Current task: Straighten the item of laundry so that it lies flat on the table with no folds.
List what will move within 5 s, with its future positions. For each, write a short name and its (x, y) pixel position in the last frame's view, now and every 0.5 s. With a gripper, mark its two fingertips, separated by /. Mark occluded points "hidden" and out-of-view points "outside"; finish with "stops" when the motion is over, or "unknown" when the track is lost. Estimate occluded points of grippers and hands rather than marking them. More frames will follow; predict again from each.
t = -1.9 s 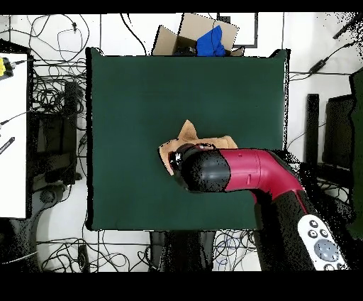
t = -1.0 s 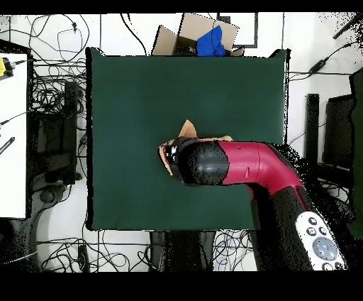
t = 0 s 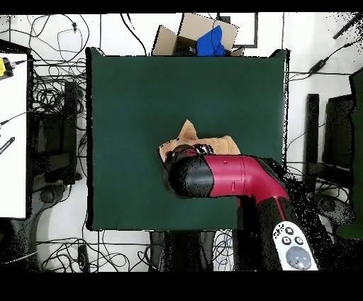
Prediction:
gripper: (183, 151)/(196, 148) (185, 156)/(197, 153) (181, 163)/(193, 161) (182, 163)/(194, 164) (182, 159)/(194, 161) (171, 152)/(184, 154) (148, 154)/(161, 156) (149, 154)/(162, 156) (163, 154)/(176, 157) (167, 153)/(180, 156) (170, 161)/(182, 163)

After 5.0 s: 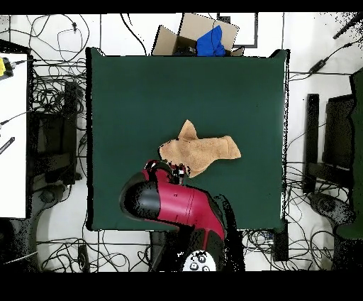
gripper: (170, 161)/(182, 164) (164, 159)/(176, 162) (158, 162)/(169, 165) (161, 161)/(172, 164) (162, 159)/(173, 162) (166, 154)/(177, 157) (164, 152)/(175, 156) (163, 151)/(174, 156) (165, 152)/(176, 157) (169, 150)/(179, 155) (171, 153)/(181, 158)

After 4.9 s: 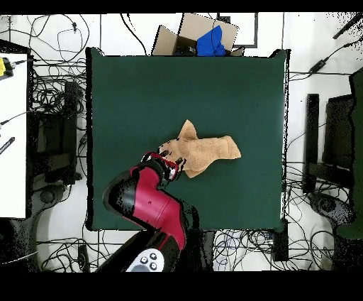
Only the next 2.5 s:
gripper: (171, 152)/(182, 157) (174, 152)/(185, 158) (192, 138)/(203, 145) (184, 138)/(195, 144) (177, 140)/(187, 146) (173, 138)/(183, 145)

